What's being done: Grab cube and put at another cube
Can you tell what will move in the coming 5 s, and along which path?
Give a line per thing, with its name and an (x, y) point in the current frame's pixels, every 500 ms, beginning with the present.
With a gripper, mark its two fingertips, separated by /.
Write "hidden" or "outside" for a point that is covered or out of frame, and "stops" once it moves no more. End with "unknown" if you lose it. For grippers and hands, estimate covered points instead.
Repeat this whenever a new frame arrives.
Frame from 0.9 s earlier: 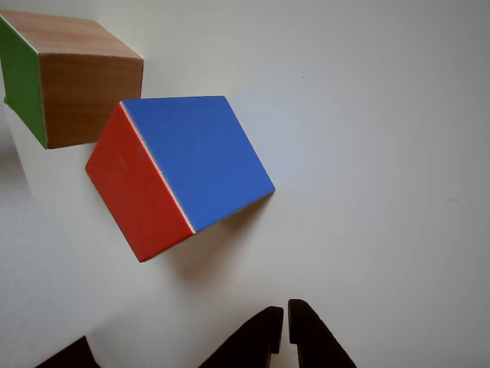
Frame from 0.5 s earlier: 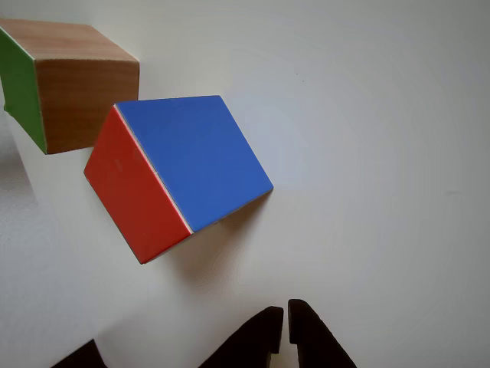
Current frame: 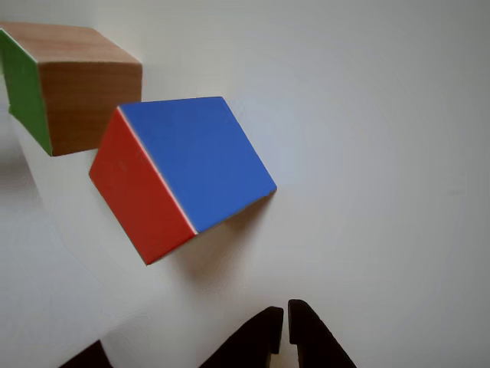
wooden block with green top: (70, 87) (155, 54) (206, 100) (214, 171) (213, 235) (208, 283) (209, 301) stops
black robot gripper: (279, 308)/(292, 301) (237, 297)/(293, 297) (160, 295)/(293, 296) (134, 297)/(293, 296) (120, 299)/(293, 296) (112, 301)/(294, 296) (115, 300)/(296, 295) (118, 299)/(297, 295) stops

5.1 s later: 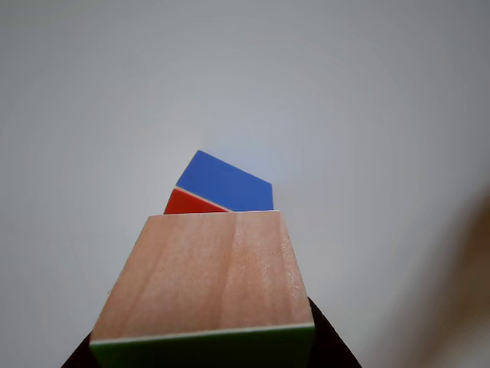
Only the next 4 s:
wooden block with green top: (210, 298) (210, 298) (205, 295) (194, 287) (219, 199) (340, 160) (184, 165) (50, 188) (50, 188)
black robot gripper: (118, 297)/(297, 293) (118, 297)/(297, 293) (108, 299)/(296, 293) (82, 303)/(295, 292) (62, 309)/(294, 292) (45, 319)/(293, 297) (89, 307)/(292, 297) (278, 307)/(292, 301) (278, 307)/(292, 301)

